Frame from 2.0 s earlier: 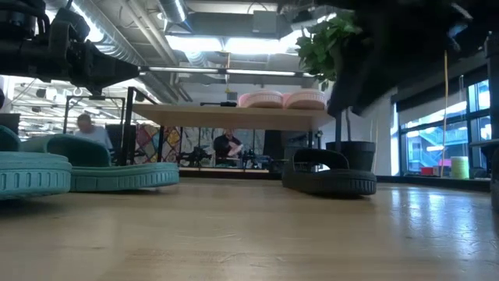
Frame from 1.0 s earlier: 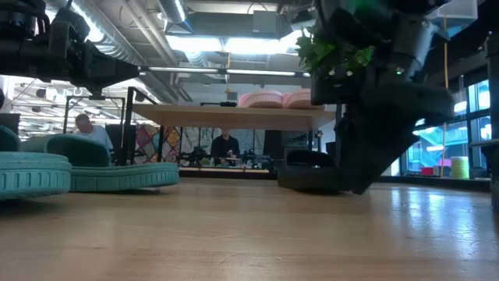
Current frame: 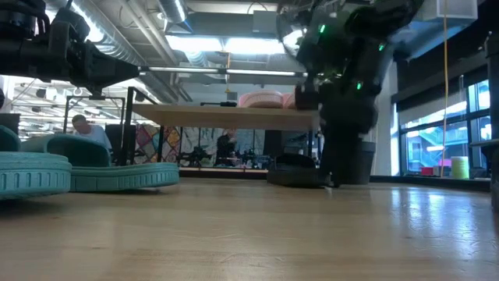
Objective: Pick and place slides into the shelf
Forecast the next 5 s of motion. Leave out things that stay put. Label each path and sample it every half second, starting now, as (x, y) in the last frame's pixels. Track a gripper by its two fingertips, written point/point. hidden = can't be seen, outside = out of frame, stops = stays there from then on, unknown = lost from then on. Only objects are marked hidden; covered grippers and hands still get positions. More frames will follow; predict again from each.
black slide sandal: (497, 181) (497, 181) (497, 181) (497, 181) (497, 181) (497, 181) (497, 181) (487, 172) (411, 167) (318, 163) (262, 164)
robot's right gripper: (319, 179)/(320, 177) (387, 77)/(395, 109) (482, 45)/(485, 67) outside outside outside outside outside (346, 126)/(346, 126) (262, 132)/(262, 132) (258, 159)/(258, 159)

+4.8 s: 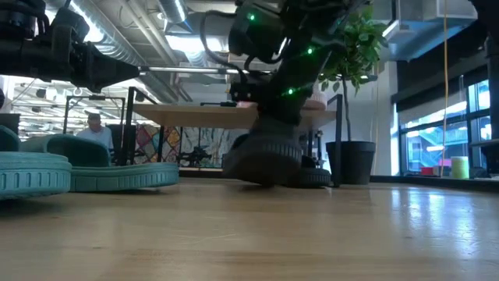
black slide sandal: (262, 160) (261, 169) (261, 173) (261, 173) (261, 173) (256, 172) (251, 171) stops
robot's right gripper: (258, 154)/(258, 154) (258, 162)/(259, 157) (256, 165)/(261, 154) (250, 145)/(257, 131) (286, 159)/(273, 166) (267, 189)/(261, 188) (240, 179)/(243, 178) (243, 180)/(247, 177) (286, 116)/(287, 114) (326, 107)/(320, 106) (378, 102)/(363, 106)

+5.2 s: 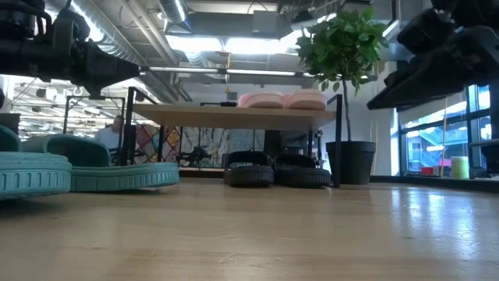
green slide sandal: (100, 167) (100, 167) (100, 167) (100, 167) (100, 167) (100, 167) (100, 167) (100, 167) (100, 167) (96, 160) (90, 148)
robot's left gripper: (139, 74)/(139, 71) (139, 74)/(137, 70) (139, 65)/(137, 59) (136, 42)/(127, 28) (152, 46)/(148, 29) (124, 88)/(132, 83) (74, 136)/(84, 144) (75, 142)/(86, 152) (80, 141)/(90, 151) (70, 145)/(77, 154) (70, 145)/(70, 146)
robot's right gripper: (384, 99)/(368, 106) (386, 105)/(370, 112) (388, 109)/(370, 112) (389, 111)/(369, 111) (388, 109)/(369, 110) (388, 110)/(369, 111) stops

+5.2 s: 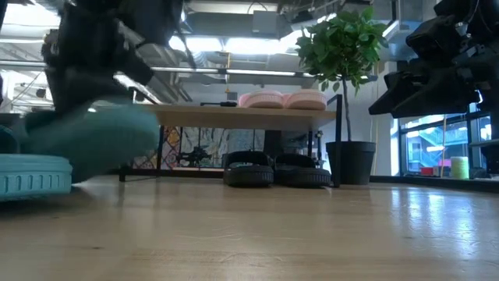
green slide sandal: (87, 144) (142, 93) (182, 120) (198, 155) (205, 162) (209, 165) (214, 169) (212, 169) (210, 169) stops
robot's left gripper: (69, 129)/(69, 129) (155, 90)/(155, 90) (191, 122)/(191, 122) (199, 146)/(199, 146) (210, 145)/(210, 145) (215, 152)/(215, 152) (215, 150)/(214, 154) (207, 139)/(203, 153) (197, 128)/(194, 141) (234, 150)/(228, 144) (207, 183)/(204, 186)

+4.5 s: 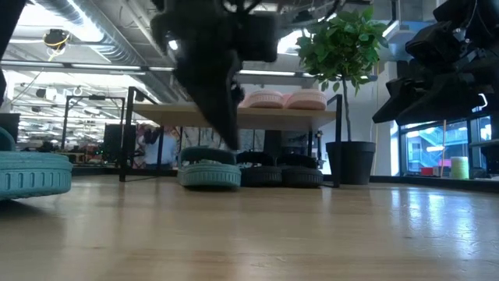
robot's left gripper: (234, 150)/(228, 144) (207, 183)/(204, 186) (213, 180)/(212, 185) (201, 182)/(197, 185) (129, 116)/(130, 117) (26, 87)/(33, 90) outside outside outside outside outside

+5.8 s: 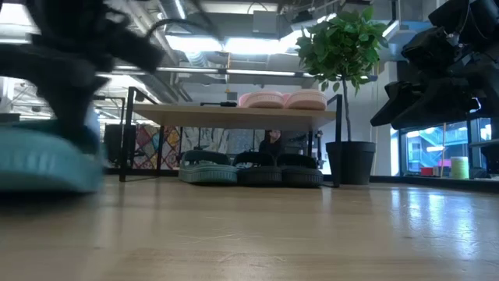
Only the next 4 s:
green slide sandal: (43, 158) (79, 152) (114, 147) (144, 143) (152, 144) (160, 145) (163, 150) (165, 155) (160, 162)
robot's left gripper: (80, 139)/(80, 139) (155, 141)/(155, 141) (170, 138)/(170, 138) (168, 132)/(168, 132) (171, 132)/(171, 132) (178, 135)/(178, 135) (180, 136)/(179, 136) (179, 135)/(177, 139) (169, 136)/(166, 140)

